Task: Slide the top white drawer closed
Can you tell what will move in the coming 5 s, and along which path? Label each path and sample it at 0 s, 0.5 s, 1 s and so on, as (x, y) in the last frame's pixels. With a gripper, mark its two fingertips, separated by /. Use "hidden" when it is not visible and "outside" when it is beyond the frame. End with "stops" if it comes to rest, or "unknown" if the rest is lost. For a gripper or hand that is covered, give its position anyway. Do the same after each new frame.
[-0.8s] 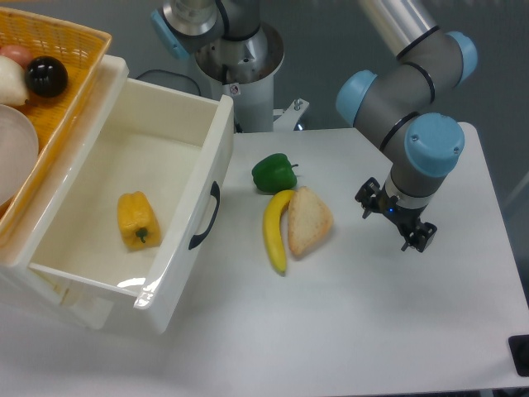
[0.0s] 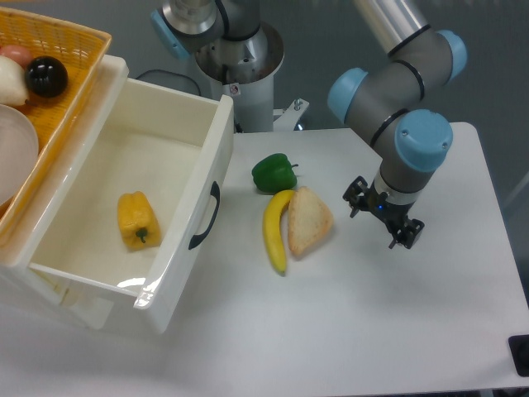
white drawer with black handle: (136, 203) (136, 203) (136, 203) (136, 203) (136, 203) (136, 203) (136, 203) (133, 202) (123, 198) (113, 195) (100, 192)
yellow bell pepper: (138, 220) (138, 220) (138, 220) (138, 220) (138, 220) (138, 220) (138, 220) (135, 219) (125, 216) (114, 213) (101, 210)
gripper: (391, 245)/(355, 217) (368, 247)/(332, 223) (312, 247)/(300, 239) (265, 244)/(258, 238) (251, 239)/(243, 234) (241, 232)/(234, 227) (229, 226)/(222, 221) (220, 222)/(213, 216) (210, 217)/(203, 211) (202, 213)/(195, 207) (188, 210)/(181, 203)

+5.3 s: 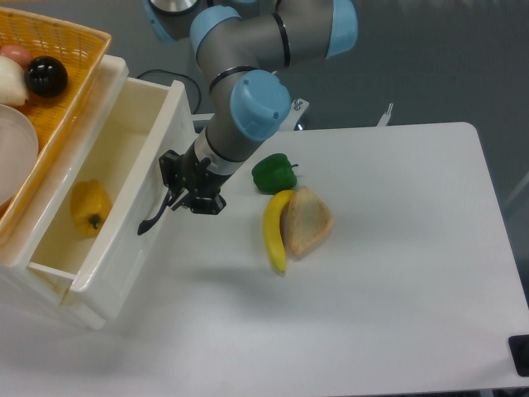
white drawer with black handle: (90, 191) (80, 188) (70, 186) (61, 183) (51, 181) (46, 180) stops
yellow bell pepper: (91, 208) (81, 206) (71, 203) (63, 200) hidden hidden hidden hidden hidden hidden hidden
gripper: (178, 208)/(171, 202) (165, 205)/(158, 199) (156, 201)/(150, 194) (147, 199)/(141, 192) (136, 196)/(130, 189) (132, 197)/(126, 190) (132, 196)/(126, 189) (132, 197)/(125, 190) (184, 210)/(176, 203) (315, 228)/(305, 221) (417, 232)/(393, 220)

